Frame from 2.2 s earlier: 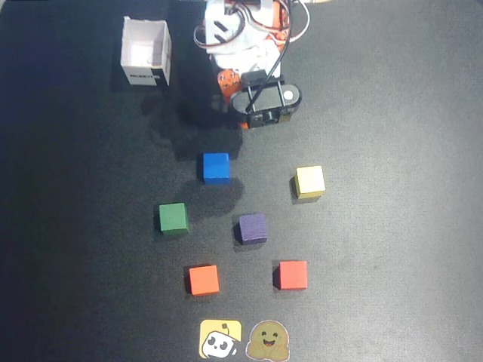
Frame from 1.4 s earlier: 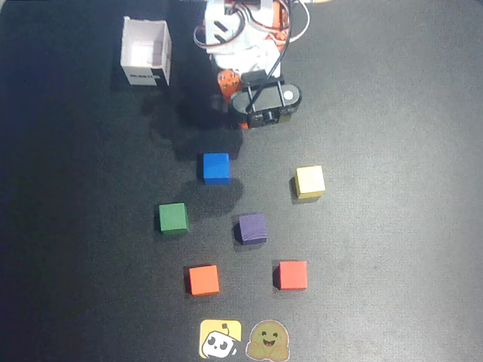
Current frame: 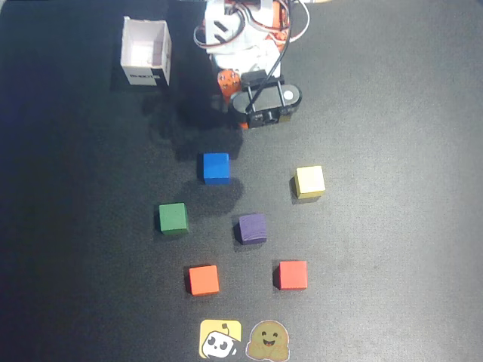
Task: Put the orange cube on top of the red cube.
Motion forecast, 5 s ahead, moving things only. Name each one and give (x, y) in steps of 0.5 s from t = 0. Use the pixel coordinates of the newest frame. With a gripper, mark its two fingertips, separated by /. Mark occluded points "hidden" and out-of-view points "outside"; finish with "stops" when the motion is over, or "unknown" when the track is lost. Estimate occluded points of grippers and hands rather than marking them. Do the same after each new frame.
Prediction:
gripper: (248, 125)/(248, 125) (248, 125)/(248, 125) (248, 125)/(248, 125) (248, 126)/(240, 127) (249, 142)/(235, 143) (237, 199)/(216, 199) (219, 246)/(197, 245) (212, 277)/(191, 277) (218, 278)/(196, 280) stops

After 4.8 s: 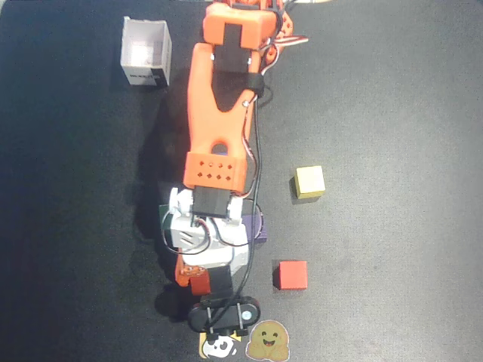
orange cube: (204, 280) (205, 281) (203, 271) (214, 228) (259, 193) (299, 179) (303, 179) (297, 176) (289, 219) (289, 254) (290, 265)
gripper: (221, 279)/(196, 280) (219, 278)/(201, 278) (218, 267)/(201, 267) (214, 238)/(196, 236) (276, 198)/(258, 199) (316, 177)/(300, 181) (315, 172)/(299, 178) (315, 169)/(299, 175) (302, 216)/(285, 219) (302, 252)/(285, 253) (303, 259)/(285, 260)

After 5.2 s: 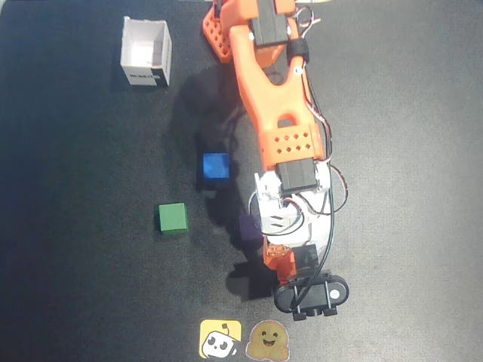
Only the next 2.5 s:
gripper: (303, 261)/(286, 263) (307, 266)/(290, 267) (309, 268)/(291, 269) (309, 270)/(286, 271) (313, 267)/(289, 268) (311, 232)/(295, 234)

